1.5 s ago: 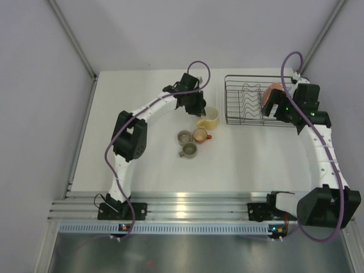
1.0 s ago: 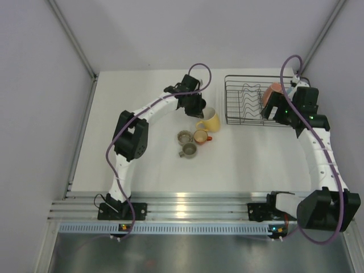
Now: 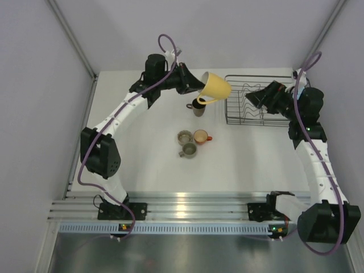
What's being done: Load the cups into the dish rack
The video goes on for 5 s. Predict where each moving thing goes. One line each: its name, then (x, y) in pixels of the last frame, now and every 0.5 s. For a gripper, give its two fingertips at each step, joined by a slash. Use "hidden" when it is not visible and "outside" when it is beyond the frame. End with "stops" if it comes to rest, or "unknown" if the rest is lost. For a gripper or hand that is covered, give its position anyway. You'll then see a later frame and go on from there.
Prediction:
yellow mug: (214, 88) (218, 85) (222, 83) (224, 81) (224, 79) (223, 81) (223, 80) (224, 77) (225, 75) (225, 78) (228, 81)
robot's left gripper: (205, 87)/(206, 86) (213, 80)/(213, 80) (215, 81)/(216, 80) (218, 82)/(218, 81) (219, 80)/(219, 79) (218, 80)/(219, 76) (219, 78)/(219, 78) (219, 76)/(219, 76) (220, 75)/(220, 75) (223, 78)/(223, 74) (224, 80)/(224, 75)
robot's right gripper: (247, 94)/(259, 98) (233, 88)/(241, 88) (228, 81)/(235, 80) (223, 79)/(228, 78) (223, 77)/(228, 76) (222, 80)/(229, 79) (223, 79)/(229, 78) (224, 76)/(229, 74) (224, 74)/(229, 72) (224, 76)/(230, 75) (230, 79)/(235, 78)

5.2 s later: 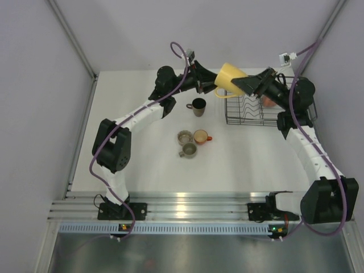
yellow mug: (231, 80) (234, 80) (235, 78) (235, 77) (237, 76) (238, 74) (238, 74) (239, 74) stops
robot's left gripper: (224, 81)/(224, 77) (225, 82)/(225, 81) (228, 80)/(228, 80) (228, 78)/(228, 78) (230, 77)/(230, 77) (231, 75)/(231, 75) (231, 74)/(231, 74) (232, 76)/(232, 76) (232, 76)/(232, 76) (233, 77)/(233, 77) (233, 79)/(232, 75)
robot's right gripper: (234, 79)/(239, 79) (236, 78)/(240, 77) (236, 76)/(241, 74) (236, 74)/(240, 73) (232, 77)/(236, 76) (232, 76)/(236, 75) (232, 74)/(236, 72) (235, 73)/(239, 72) stops

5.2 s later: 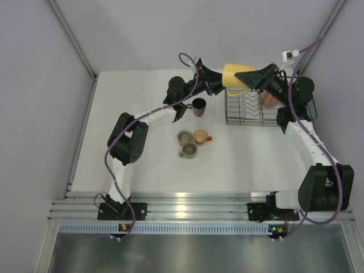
yellow mug: (239, 77) (238, 78) (241, 76) (249, 72) (263, 75) (275, 88) (282, 101) (279, 106) (277, 107) stops
robot's left gripper: (233, 80)/(232, 76) (232, 83)/(231, 79) (232, 83)/(231, 78) (231, 80)/(229, 73) (225, 90)/(227, 84) (205, 89)/(212, 87) (198, 96)/(206, 94) (197, 94)/(205, 93) (193, 93)/(201, 91) stops
robot's right gripper: (238, 73)/(242, 74) (236, 74)/(240, 76) (239, 72)/(242, 75) (250, 66)/(254, 71) (260, 70)/(267, 76) (276, 81)/(290, 85) (278, 93)/(294, 98) (275, 99)/(290, 103) (274, 99)/(288, 103) (272, 100)/(286, 104) (268, 105)/(283, 108)

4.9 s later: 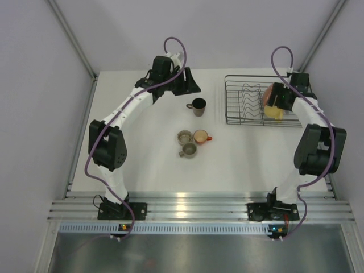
robot's left gripper: (191, 92)/(200, 90) (190, 91)/(199, 89) (189, 91)/(198, 90) (188, 91)/(198, 90) (188, 90)/(197, 88) (186, 90)/(196, 89) (180, 90)/(190, 89) (179, 91)/(190, 90) (185, 95)/(194, 96) (188, 103)/(197, 104) (193, 109)/(194, 109)
robot's right gripper: (269, 104)/(284, 107) (268, 104)/(283, 107) (267, 105)/(282, 108) (268, 106)/(282, 108) (266, 105)/(285, 109) (268, 102)/(287, 106) (279, 80)/(302, 84) (286, 77)/(311, 81) (282, 88)/(307, 92) (280, 93)/(304, 98) (278, 98)/(301, 103)

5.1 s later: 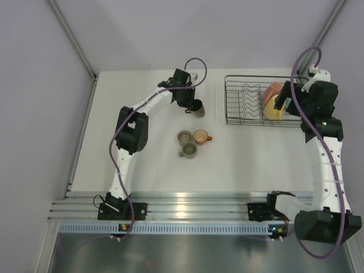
dark brown mug: (196, 108) (197, 98) (210, 86) (219, 88) (224, 89) (223, 88) (221, 89) (221, 87) (221, 83) (224, 83) (225, 83)
robot's left gripper: (192, 109)/(194, 109) (192, 101)/(193, 101) (210, 92)/(210, 91) (218, 90)/(218, 89) (224, 92)/(225, 91) (224, 91)/(224, 90) (224, 91)/(225, 86) (224, 89)/(224, 87) (224, 85)/(224, 83) (226, 85)/(226, 83) (227, 85)/(227, 83)
robot's right gripper: (277, 99)/(300, 104) (261, 99)/(279, 104) (240, 89)/(251, 89) (224, 90)/(232, 87) (221, 88)/(227, 85) (221, 87)/(226, 84) (220, 88)/(226, 86) (221, 87)/(226, 84) (220, 83)/(225, 80) (216, 87)/(221, 83) (215, 88)/(221, 84)

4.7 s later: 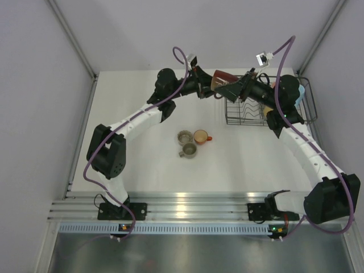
dark brown mug: (225, 83) (225, 83) (226, 82) (227, 83) (227, 84) (226, 84) (228, 83) (236, 81) (257, 77) (281, 75) (295, 95)
robot's left gripper: (227, 85)/(227, 83) (227, 85)/(227, 83) (228, 85)/(227, 83) (227, 85)/(227, 84) (228, 86)/(227, 85) (227, 86)/(227, 85) (228, 88)/(227, 83) (227, 88)/(226, 81) (226, 97)/(228, 91) (208, 100)/(215, 98) (202, 103)/(209, 102)
robot's right gripper: (215, 88)/(221, 84) (216, 88)/(221, 84) (217, 87)/(222, 83) (217, 86)/(222, 83) (218, 84)/(225, 81) (220, 84)/(225, 80) (221, 83)/(226, 81) (229, 79)/(234, 77) (245, 77)/(252, 78) (279, 72)/(291, 75) (290, 92)/(303, 97)

